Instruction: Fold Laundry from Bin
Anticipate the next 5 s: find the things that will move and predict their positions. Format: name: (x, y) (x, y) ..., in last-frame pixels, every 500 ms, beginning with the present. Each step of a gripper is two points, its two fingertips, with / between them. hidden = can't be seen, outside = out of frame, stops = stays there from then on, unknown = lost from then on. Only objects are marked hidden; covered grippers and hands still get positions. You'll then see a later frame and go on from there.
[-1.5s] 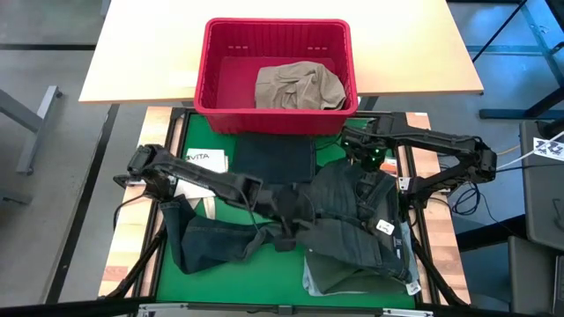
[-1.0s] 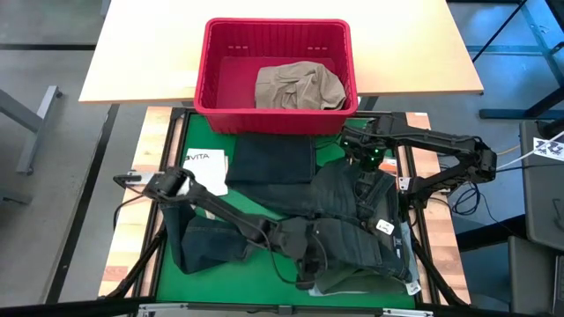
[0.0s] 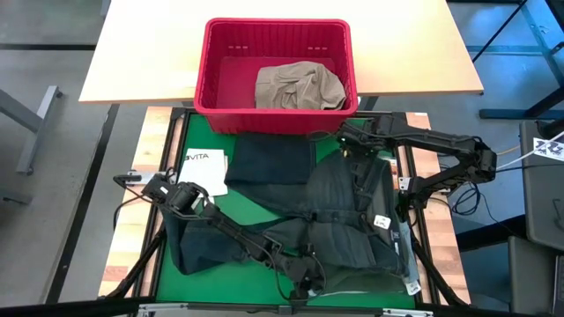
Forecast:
dark blue jeans: (303, 210) (303, 205) (302, 199) stops
right gripper: (356, 183)/(360, 184) (356, 170)/(360, 171) (355, 156)/(360, 158) (356, 151)/(364, 154) (363, 154)/(374, 161) (380, 161)/(390, 174) (375, 198)/(381, 214) (375, 234)/(382, 248) (371, 237)/(376, 252) (378, 236)/(381, 252) (393, 240)/(389, 256)

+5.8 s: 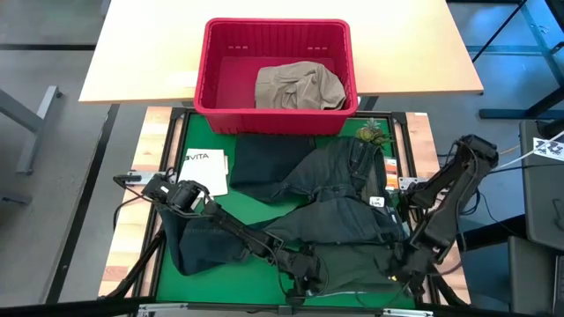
left gripper: (303, 243)/(309, 244) (303, 243)/(309, 244) (303, 239)/(310, 240) (304, 229)/(310, 231) (305, 217)/(309, 219) (304, 214)/(308, 216) (301, 212)/(305, 214) (283, 211)/(292, 218) (259, 223)/(275, 234) (246, 236)/(265, 245) (242, 244)/(258, 248)
right gripper: (389, 244)/(381, 260) (395, 247)/(385, 258) (399, 247)/(389, 259) (398, 242)/(388, 255) (392, 235)/(383, 247) (386, 233)/(380, 241) (382, 232)/(379, 237) (393, 237)/(391, 241) (405, 244)/(402, 248) stops

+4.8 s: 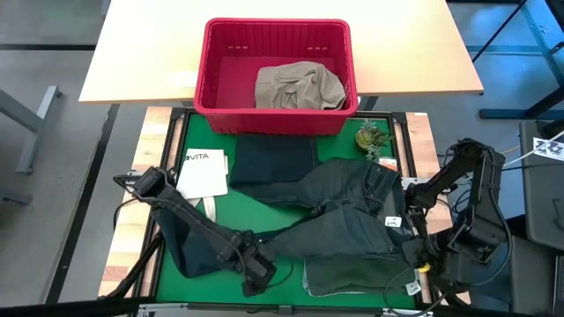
left gripper: (245, 234)/(264, 243) (237, 259)/(250, 255) (227, 246)/(244, 244) (221, 259)/(241, 262) (214, 261)/(233, 265) (212, 263)/(232, 267) (212, 264)/(231, 268) (212, 265)/(231, 269) (216, 266)/(227, 268) (219, 265)/(224, 266) (219, 263)/(223, 265)

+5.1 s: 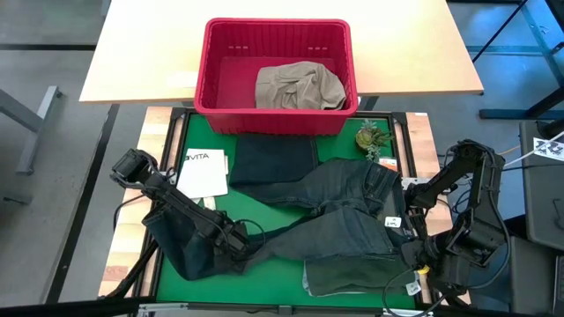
left gripper: (219, 262)/(223, 264) (220, 260)/(224, 262) (223, 240)/(227, 241) (224, 210)/(230, 212) (221, 208)/(234, 207) (209, 221)/(228, 222) (191, 230)/(211, 233) (173, 231)/(193, 234) (170, 222)/(189, 225) (172, 214)/(191, 218) (174, 212)/(193, 216)

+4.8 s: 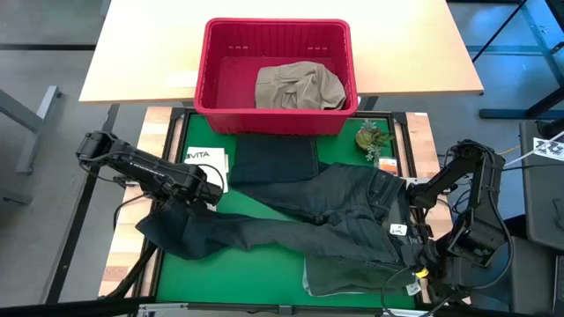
left gripper: (174, 212)/(193, 217) (175, 212)/(194, 216) (177, 210)/(195, 214) (181, 212)/(194, 215) (188, 213)/(194, 215) (204, 198)/(210, 200) (206, 205)/(218, 210) (199, 221)/(216, 226) (199, 225)/(212, 228) (204, 209)/(214, 212) (209, 194)/(216, 196)

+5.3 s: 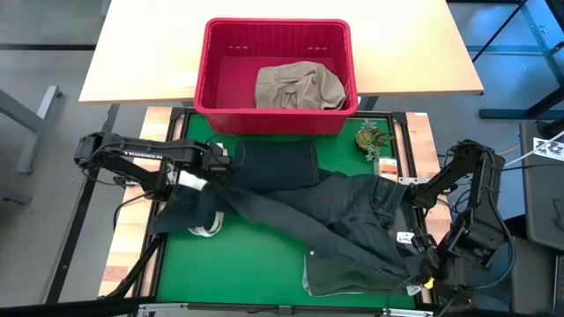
left gripper: (212, 185)/(217, 187) (228, 185)/(237, 189) (243, 186)/(256, 192) (242, 195)/(260, 198) (237, 200)/(253, 204) (231, 195)/(247, 198) (234, 192)/(244, 194) (223, 180)/(229, 181) (211, 175)/(217, 176) (205, 180)/(211, 181) (202, 199)/(207, 201)
right gripper: (407, 258)/(405, 262) (406, 255)/(403, 259) (404, 252)/(402, 257) (404, 251)/(401, 255) (404, 251)/(401, 255) (404, 251)/(401, 255) (405, 247)/(403, 251) (409, 234)/(407, 239) (410, 230)/(407, 234) (407, 232)/(405, 237) (411, 239)/(408, 243)

